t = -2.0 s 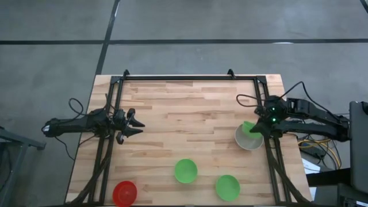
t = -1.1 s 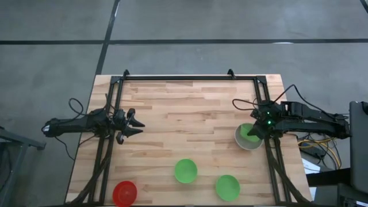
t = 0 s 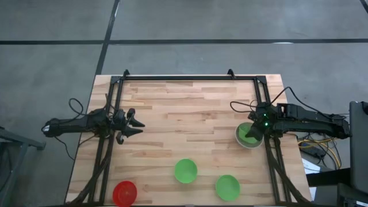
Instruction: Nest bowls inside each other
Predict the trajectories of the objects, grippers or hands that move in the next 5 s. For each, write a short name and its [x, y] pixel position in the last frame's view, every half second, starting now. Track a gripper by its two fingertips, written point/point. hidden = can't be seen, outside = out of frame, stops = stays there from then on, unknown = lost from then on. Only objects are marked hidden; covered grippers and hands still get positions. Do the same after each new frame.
robot's right gripper: [246, 137]/[246, 137] [246, 137]/[246, 137] [245, 138]/[246, 137] [245, 138]/[246, 136] [243, 136]/[243, 135] [239, 136]/[240, 135] [235, 136]/[237, 134] [232, 134]/[235, 133] [233, 135]/[236, 135] stops

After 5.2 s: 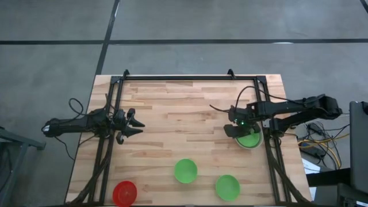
grey bowl: [249, 136] [249, 136] [249, 136] [248, 136] [244, 135] [239, 134] [233, 133] [225, 132] [214, 129] [202, 129] [198, 130]
green bowl: [248, 136] [249, 136] [249, 136] [248, 136] [243, 135] [238, 134] [232, 133] [225, 132] [214, 130] [201, 129] [198, 130]
robot's right gripper: [233, 138]/[236, 138] [232, 140]/[236, 139] [234, 140]/[236, 140] [235, 141]/[235, 141] [232, 139]/[232, 139] [226, 138]/[226, 138] [220, 137]/[220, 136] [213, 139]/[213, 139] [203, 138]/[203, 138] [192, 138]/[192, 138] [189, 140]/[189, 140]

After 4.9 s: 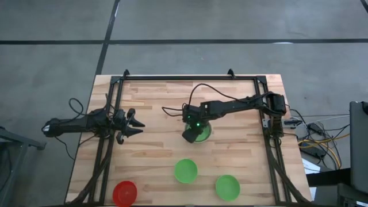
robot's right gripper: [189, 140]/[189, 140] [189, 140]/[189, 140] [190, 133]/[190, 133] [193, 123]/[193, 123] [204, 127]/[204, 127] [218, 135]/[218, 135] [228, 149]/[228, 149] [232, 155]/[232, 154] [235, 165]/[236, 163] [241, 174]/[243, 171] [241, 179]/[243, 176]

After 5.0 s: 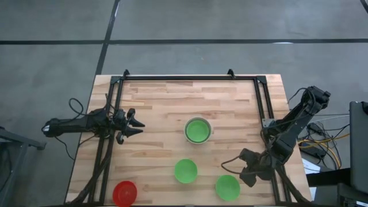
robot's right gripper: [241, 179]/[243, 176] [239, 181]/[241, 178] [238, 180]/[239, 178] [239, 179]/[240, 177] [239, 181]/[241, 179] [237, 185]/[240, 183] [236, 184]/[238, 182] [235, 184]/[238, 182] stops

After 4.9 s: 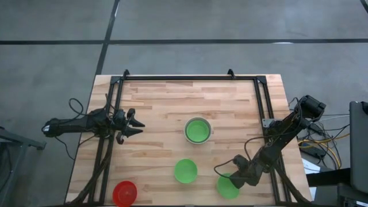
green bowl: [228, 186] [227, 184] [226, 177] [221, 165] [215, 154] [209, 143] [204, 131] [203, 123] [203, 119] [201, 121] [200, 123]
robot's right gripper: [235, 181]/[235, 181] [234, 180]/[234, 180] [233, 172]/[233, 172] [229, 159]/[229, 159] [222, 149]/[222, 149] [217, 138]/[217, 138] [213, 128]/[213, 128] [211, 119]/[211, 119] [211, 116]/[211, 116] [209, 118]/[209, 118] [208, 120]/[208, 120]

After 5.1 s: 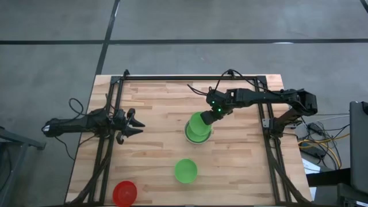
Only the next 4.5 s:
robot's right gripper: [208, 120]/[208, 120] [206, 123]/[206, 123] [208, 123]/[208, 123] [206, 124]/[206, 124] [206, 127]/[206, 127] [205, 127]/[205, 127] [204, 127]/[206, 127] [202, 124]/[205, 123] [202, 121]/[204, 119] [199, 121]/[201, 120]

